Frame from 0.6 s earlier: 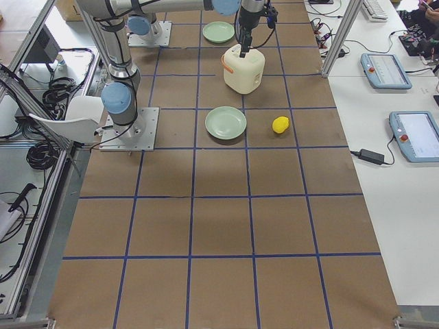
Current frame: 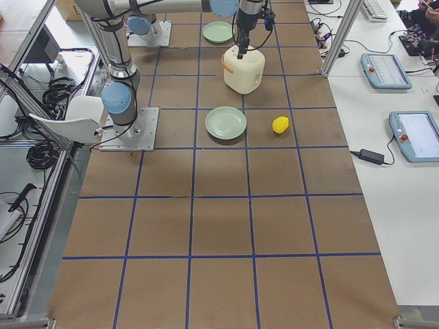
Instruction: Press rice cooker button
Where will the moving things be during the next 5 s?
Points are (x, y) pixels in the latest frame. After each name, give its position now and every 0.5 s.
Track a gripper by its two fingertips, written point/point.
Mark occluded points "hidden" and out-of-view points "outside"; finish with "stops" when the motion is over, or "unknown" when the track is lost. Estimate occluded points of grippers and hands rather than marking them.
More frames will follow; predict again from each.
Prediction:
black robot gripper: (239, 59)/(241, 59) (240, 55)/(243, 55) (242, 51)/(244, 51) (247, 52)/(249, 52) (252, 53)/(253, 53) (254, 55)/(255, 55) (254, 58)/(256, 58) (254, 59)/(256, 59) (254, 60)/(256, 60) (254, 57)/(256, 57) (254, 51)/(256, 51)

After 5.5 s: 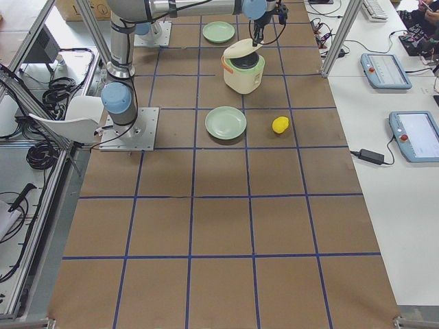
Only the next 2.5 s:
cream rice cooker lid: (241, 49) (236, 38) (234, 34) stops
black robot gripper: (254, 46)/(256, 46) (258, 42)/(260, 42) (257, 45)/(259, 45) (251, 53)/(253, 53) (246, 60)/(248, 60) (246, 61)/(248, 61)

